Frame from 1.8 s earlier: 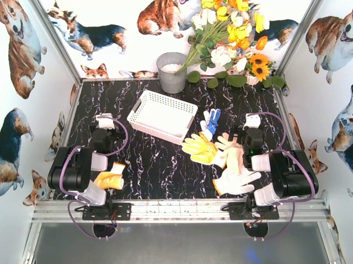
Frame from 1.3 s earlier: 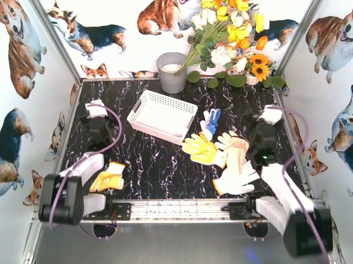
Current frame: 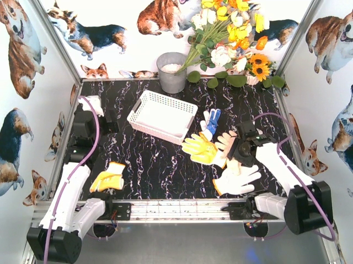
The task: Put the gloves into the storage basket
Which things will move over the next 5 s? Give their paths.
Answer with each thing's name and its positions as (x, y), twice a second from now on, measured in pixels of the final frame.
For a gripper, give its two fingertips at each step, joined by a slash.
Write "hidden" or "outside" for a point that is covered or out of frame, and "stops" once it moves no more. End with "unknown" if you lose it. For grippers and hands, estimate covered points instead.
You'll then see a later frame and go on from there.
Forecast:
cream knit glove with red cuff: (235, 159) (230, 156) (223, 152) (209, 159) (195, 166) (186, 158) (184, 158) (179, 168) (176, 176) (174, 180) (173, 180)
robot's left gripper: (95, 119)/(116, 117) (96, 121)/(117, 119) (103, 120)/(123, 120) (139, 128)/(154, 139) (158, 147)/(168, 164) (176, 154)/(185, 170) (181, 153)/(185, 158) (181, 169)/(181, 169) (166, 186)/(166, 186) (161, 182)/(163, 182) (156, 169)/(159, 169)
robot's right gripper: (231, 159)/(241, 164) (232, 162)/(234, 162) (227, 146)/(228, 146) (206, 159)/(207, 159) (197, 165)/(197, 165) (187, 154)/(188, 155) (187, 158)/(188, 158) (184, 167)/(184, 168) (183, 163)/(191, 167) (185, 166)/(194, 168) (183, 186)/(191, 187)

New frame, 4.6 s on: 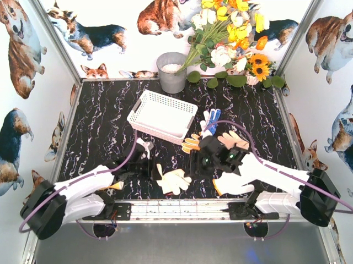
cream knit glove with red cuff: (174, 180) (173, 180) (170, 176) (166, 171) (163, 166) (163, 164) (163, 164) (163, 165) (166, 169) (170, 172) (175, 173)
robot's left gripper: (157, 178)/(162, 178) (160, 174)/(162, 174) (166, 179)/(166, 179) (155, 169)/(162, 170) (150, 166)/(159, 167) (152, 166)/(161, 166) (151, 167)/(158, 167) (154, 165)/(159, 165) (155, 166)/(158, 166) (162, 169)/(165, 170) (170, 167)/(172, 168)
robot's right gripper: (185, 176)/(194, 177) (183, 187)/(191, 188) (183, 187)/(183, 187) (173, 172)/(173, 172) (158, 153)/(162, 153) (163, 152)/(172, 153) (169, 171)/(177, 173) (170, 168)/(176, 170) (171, 170)/(171, 170) (180, 180)/(180, 180) (187, 181)/(187, 181)

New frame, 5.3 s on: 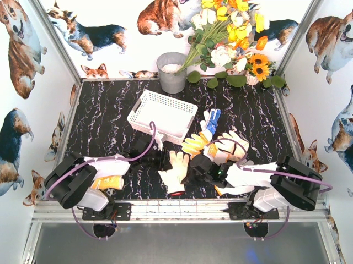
robot's left gripper: (171, 166)/(173, 167) (166, 165)/(174, 167) (166, 165)/(171, 166) (171, 170)/(174, 170) (170, 171)/(173, 172) (166, 167)/(175, 169) (144, 127)/(160, 132) (107, 125)/(125, 123) (103, 126)/(122, 125) (103, 126)/(122, 124) (109, 123)/(127, 123)
robot's right gripper: (183, 182)/(183, 182) (183, 181)/(188, 183) (183, 183)/(189, 185) (181, 187)/(184, 188) (181, 191)/(181, 191) (182, 188)/(189, 190) (193, 151)/(203, 154) (214, 134)/(223, 139) (232, 143)/(243, 148) (236, 153)/(238, 153) (241, 143)/(241, 143)

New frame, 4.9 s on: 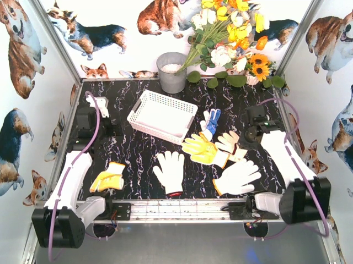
cream knit glove with red cuff: (232, 146) (232, 146) (232, 146) (232, 146) (228, 143) (222, 134) (207, 126) (202, 124) (199, 131) (176, 137) (175, 150)
robot's left gripper: (106, 125)/(125, 124) (114, 121)/(132, 123) (113, 121)/(131, 123) (113, 121)/(131, 123) (141, 121)/(157, 126) (192, 124)/(207, 133) (190, 124)/(206, 132) (198, 127)/(203, 129) (197, 129)/(197, 129) (177, 135)/(177, 135) (176, 146)/(176, 146)
robot's right gripper: (241, 147)/(241, 147) (235, 143)/(243, 147) (232, 151)/(239, 154) (236, 152)/(236, 152) (233, 142)/(233, 142) (218, 126)/(218, 126) (203, 118)/(203, 118) (201, 118)/(201, 118) (203, 124)/(207, 127) (194, 131)/(204, 128) (183, 146)/(191, 136)

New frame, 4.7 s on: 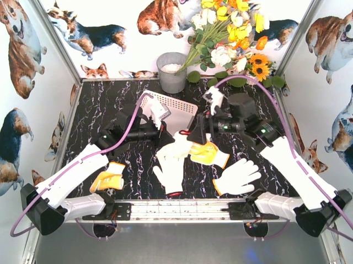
cream knit glove with red cuff: (175, 146) (174, 154) (179, 148) (178, 147) (174, 138) (174, 138) (173, 142) (171, 154) (168, 157) (167, 161) (167, 167)
robot's left gripper: (176, 139)/(176, 139) (175, 148)/(175, 148) (166, 145)/(171, 150) (160, 145)/(160, 145) (157, 142)/(157, 142) (160, 141)/(160, 141) (160, 145)/(160, 145) (153, 156)/(156, 156) (147, 155)/(155, 156) (145, 154)/(155, 155) (141, 155)/(154, 156)
robot's right gripper: (187, 138)/(196, 131) (182, 148)/(186, 142) (184, 143)/(184, 143) (184, 141)/(184, 141) (180, 132)/(180, 132) (179, 131)/(179, 131) (176, 137)/(176, 137) (173, 152)/(173, 152) (169, 160)/(169, 160) (168, 167)/(168, 167) (171, 176)/(171, 176)

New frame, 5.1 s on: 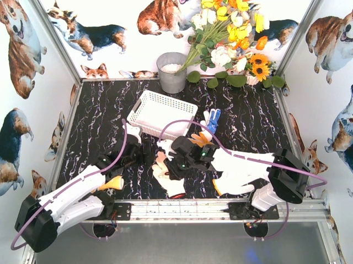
cream knit glove with red cuff: (167, 168) (168, 170) (169, 170) (169, 170) (170, 170) (171, 172) (172, 175) (172, 175) stops
robot's left gripper: (142, 156)/(155, 156) (147, 162)/(159, 161) (157, 177)/(165, 175) (161, 184)/(166, 182) (166, 184)/(167, 184) (167, 185)/(168, 184) (158, 177)/(164, 176) stops
robot's right gripper: (170, 178)/(171, 177) (169, 176)/(176, 171) (178, 181)/(184, 182) (172, 182)/(178, 185) (175, 183)/(175, 183) (177, 183)/(177, 183) (180, 187)/(181, 187) (181, 188)/(181, 188) (181, 188)/(181, 188) (183, 189)/(184, 189) (184, 192)/(184, 192)

